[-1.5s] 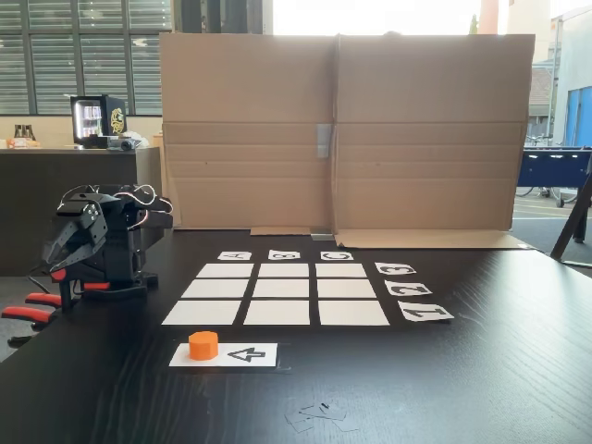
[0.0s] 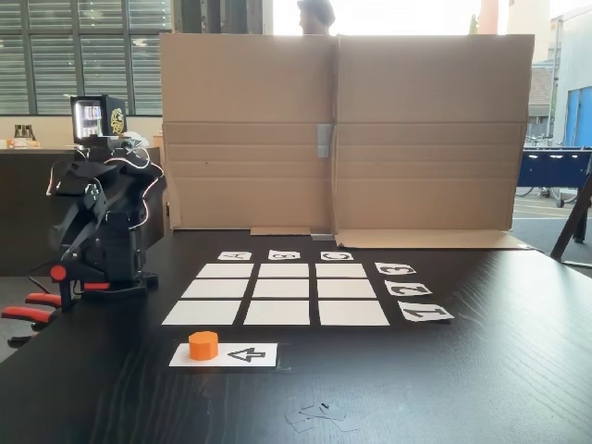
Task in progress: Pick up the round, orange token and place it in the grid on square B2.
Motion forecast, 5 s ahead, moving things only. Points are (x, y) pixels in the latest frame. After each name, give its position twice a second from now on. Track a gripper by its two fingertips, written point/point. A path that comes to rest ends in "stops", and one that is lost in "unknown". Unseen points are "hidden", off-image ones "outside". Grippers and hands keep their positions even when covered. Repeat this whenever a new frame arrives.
orange token: (204, 346) (204, 346) (204, 346) (204, 346) (204, 346) (204, 346) (204, 346) (204, 346) (207, 346) (212, 332) (227, 256)
black robot gripper: (61, 262)/(53, 258) (73, 266)/(68, 261) (85, 270)/(83, 264) (102, 280)/(112, 272) (126, 300)/(164, 286) (150, 319)/(215, 300) (171, 335)/(254, 310) (186, 344)/(264, 318) (190, 347)/(239, 337) (197, 335)/(223, 335) (212, 262)/(239, 254)

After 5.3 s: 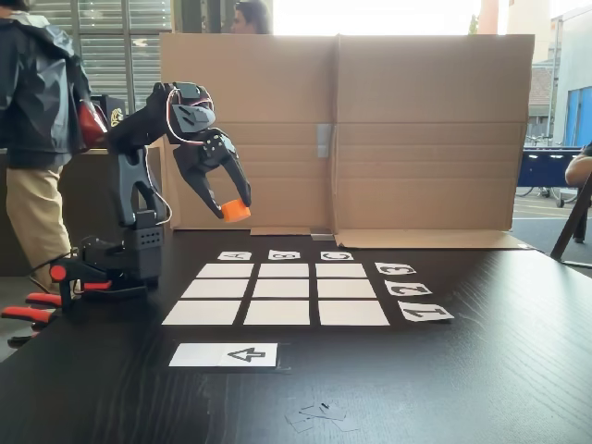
orange token: (236, 211) (253, 196) (259, 216) (264, 247) (270, 271) (277, 279) (282, 281) stops
black robot gripper: (222, 218)/(249, 205) (241, 204)/(265, 191) (249, 222)/(272, 212) (253, 252)/(278, 245) (259, 276)/(284, 272) (267, 284)/(291, 279) (268, 286)/(315, 270) (258, 270)/(309, 232) (198, 235)/(213, 210) (109, 258)/(106, 244) (53, 281)/(43, 273)

